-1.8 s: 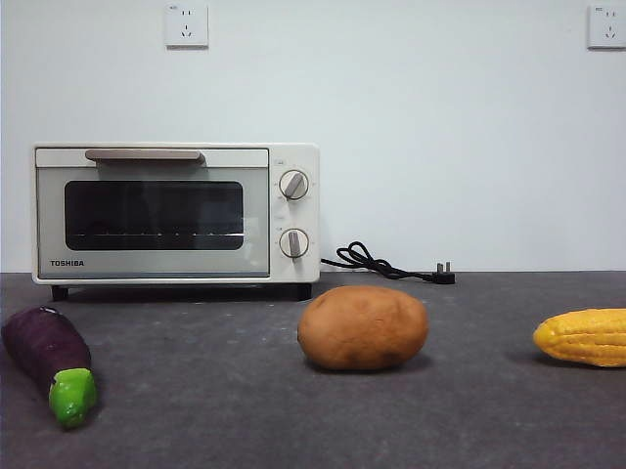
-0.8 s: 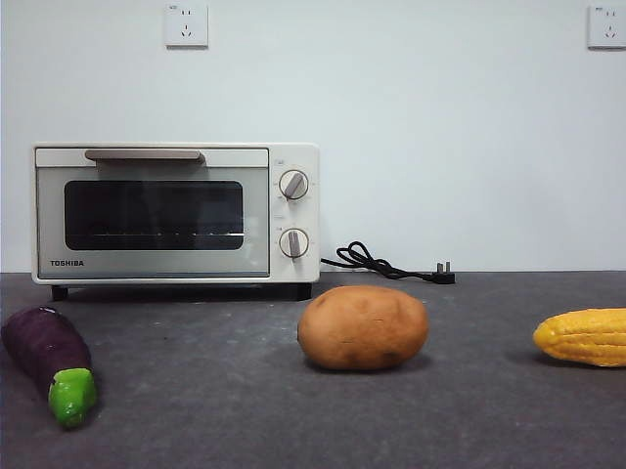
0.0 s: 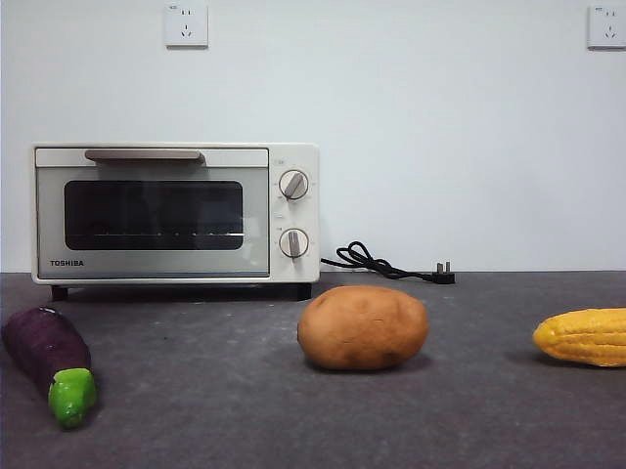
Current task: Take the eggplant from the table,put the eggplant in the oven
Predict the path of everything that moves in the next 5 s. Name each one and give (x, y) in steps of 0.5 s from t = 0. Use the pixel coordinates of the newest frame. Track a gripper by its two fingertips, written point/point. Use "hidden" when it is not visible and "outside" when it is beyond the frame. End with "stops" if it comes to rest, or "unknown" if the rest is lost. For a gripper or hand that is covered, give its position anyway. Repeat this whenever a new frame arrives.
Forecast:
glass oven door with handle: (153, 212) (153, 212) (153, 212) (153, 212) (153, 212) (153, 212) (150, 212) (141, 217) (134, 241) (129, 273) (128, 286)
left gripper: outside outside (110, 24)/(113, 21) (118, 82)/(121, 79) (124, 132)/(128, 128) (130, 150)/(134, 147) (142, 153)/(146, 149) (164, 172)/(168, 168) (172, 199)/(177, 195) (170, 208)/(176, 204) (156, 125)/(161, 121)

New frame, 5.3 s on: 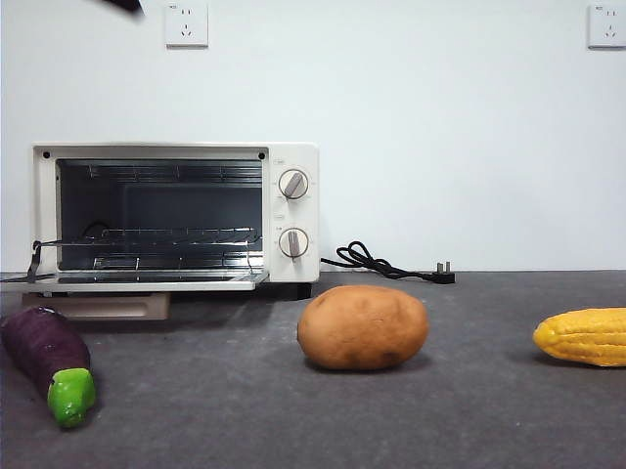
purple eggplant with green stem: (51, 360) (51, 360) (51, 360) (51, 360) (51, 360) (51, 360) (51, 360) (50, 360) (48, 361) hidden (95, 141)
right gripper: outside outside outside outside (0, 98)/(148, 184) (0, 173)/(137, 250) (0, 283)/(130, 334) (17, 346)/(114, 365) (43, 389)/(88, 375) (2, 167)/(2, 190) (75, 142)/(102, 162)

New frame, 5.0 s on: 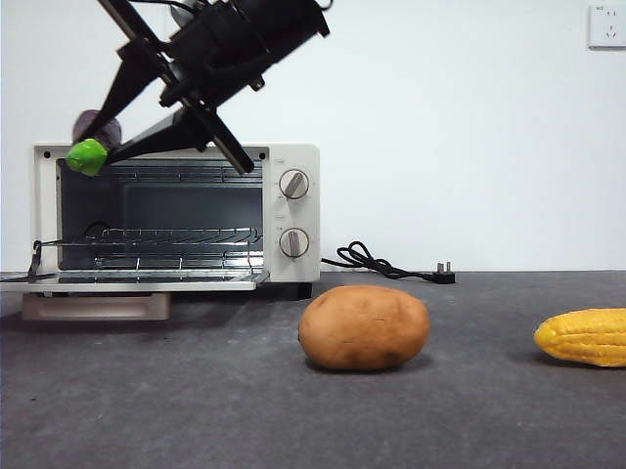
purple eggplant with green stem: (95, 141) (129, 192) (183, 201) (189, 208) (211, 211) (212, 224) stops
right gripper: (78, 141)/(106, 161) (116, 187)/(130, 208) (165, 201)/(166, 224) (172, 208)/(170, 229) (189, 203)/(196, 227) (184, 194)/(216, 231) (182, 175)/(219, 208) (185, 93)/(234, 116) (201, 0)/(249, 18) outside outside

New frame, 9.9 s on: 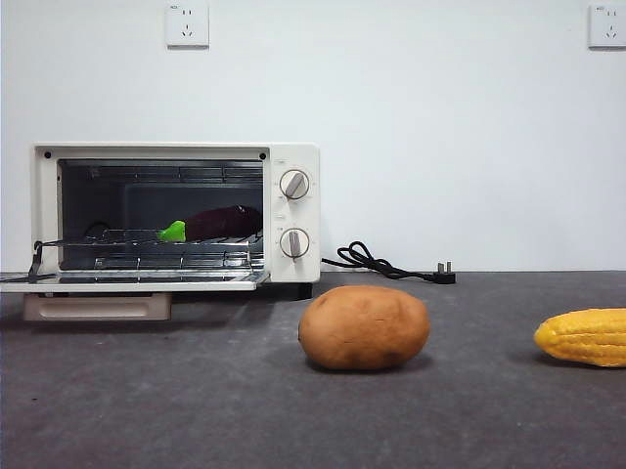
purple eggplant with green stem: (212, 224) (212, 224) (213, 223) (215, 218) (218, 211) (221, 213) (225, 219) stops
glass oven door with handle: (128, 286) (128, 286) (128, 284) (131, 258) (138, 220) (145, 213) (152, 212) stops
left gripper: outside outside outside outside outside (35, 183)/(38, 178) (37, 166)/(40, 161) (31, 78)/(34, 74) outside outside outside

